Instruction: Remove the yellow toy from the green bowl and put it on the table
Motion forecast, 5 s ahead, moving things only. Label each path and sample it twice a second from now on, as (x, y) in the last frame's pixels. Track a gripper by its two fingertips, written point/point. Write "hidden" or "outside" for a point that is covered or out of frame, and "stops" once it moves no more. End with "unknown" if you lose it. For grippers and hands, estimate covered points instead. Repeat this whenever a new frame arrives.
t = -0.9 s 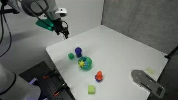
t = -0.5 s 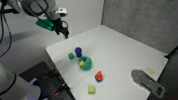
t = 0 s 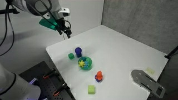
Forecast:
yellow spiky toy: (81, 64) (81, 64) (81, 64) (81, 64) (81, 64) (81, 64) (81, 64) (82, 60) (88, 59) (96, 61) (98, 67)
gripper: (69, 38)/(62, 35) (79, 42)/(72, 38) (84, 50)/(77, 46) (85, 58)/(79, 54) (85, 64)/(78, 59) (85, 66)/(79, 61) (83, 64)/(79, 62) (84, 60)/(81, 58) (89, 59)/(86, 57) (100, 61)/(98, 59) (104, 61)/(98, 57)

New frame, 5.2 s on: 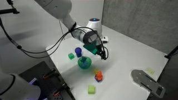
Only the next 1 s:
gripper: (102, 59)/(96, 54) (94, 50)/(88, 46) (89, 43)/(82, 38)

